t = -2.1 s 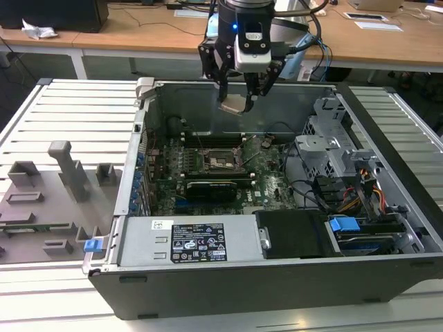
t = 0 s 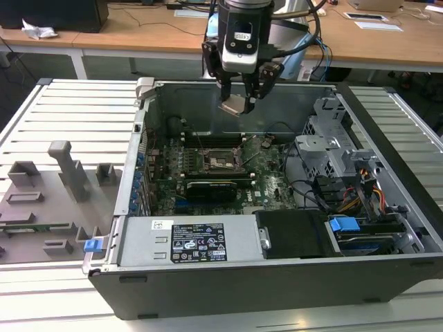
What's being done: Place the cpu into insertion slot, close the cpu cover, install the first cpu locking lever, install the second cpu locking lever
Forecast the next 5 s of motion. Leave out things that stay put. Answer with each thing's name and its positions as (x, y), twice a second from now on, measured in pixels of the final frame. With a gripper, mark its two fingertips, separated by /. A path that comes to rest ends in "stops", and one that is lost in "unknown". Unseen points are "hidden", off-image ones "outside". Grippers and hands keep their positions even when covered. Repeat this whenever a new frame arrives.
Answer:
square silver CPU: (235, 105) (235, 106) (234, 106) (234, 107) (233, 108) (232, 109) (230, 110) stops
gripper: (246, 112)/(227, 103) (246, 113)/(227, 103) (246, 114)/(228, 103) (245, 115)/(228, 104) (244, 117)/(227, 105) (241, 118)/(225, 106) (240, 119)/(225, 106) stops

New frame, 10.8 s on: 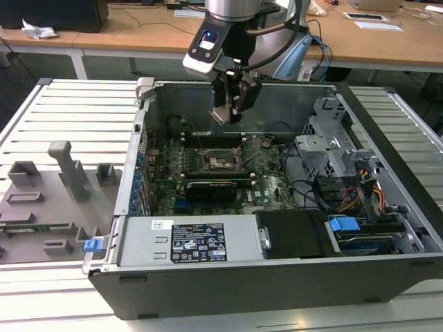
gripper: (233, 123)/(220, 110) (233, 123)/(220, 110) (232, 123)/(220, 110) (232, 124)/(220, 111) (230, 125)/(219, 112) (229, 126)/(218, 112) (228, 126)/(217, 112) (228, 127)/(217, 113) (227, 128)/(216, 113) stops

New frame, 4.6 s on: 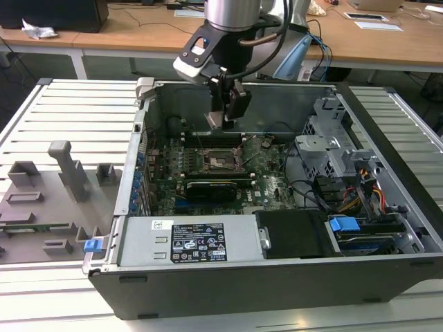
square silver CPU: (219, 120) (219, 120) (219, 122) (218, 126) (218, 129) (218, 131) (218, 134) (218, 136) (218, 139) (218, 141) (218, 143)
gripper: (226, 129)/(217, 115) (225, 130)/(218, 115) (225, 132)/(219, 116) (223, 135)/(218, 120) (222, 138)/(217, 123) (222, 139)/(218, 124) (222, 143)/(218, 128) (221, 147)/(218, 131) (221, 150)/(218, 135) stops

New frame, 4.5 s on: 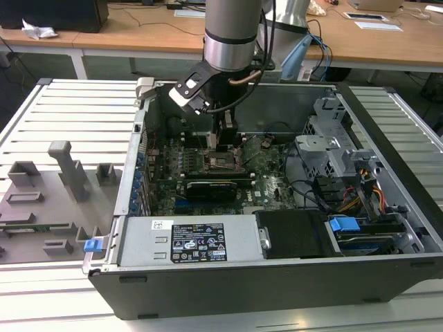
square silver CPU: (218, 141) (218, 143) (218, 145) (218, 147) (219, 150) (219, 152) (220, 154) (220, 155) (220, 156) stops
gripper: (221, 152)/(218, 137) (221, 153)/(219, 138) (221, 156)/(219, 141) (221, 158)/(219, 144) (221, 160)/(219, 145) (221, 161)/(219, 146) (221, 163)/(219, 149) (221, 165)/(219, 151) (221, 166)/(219, 152) stops

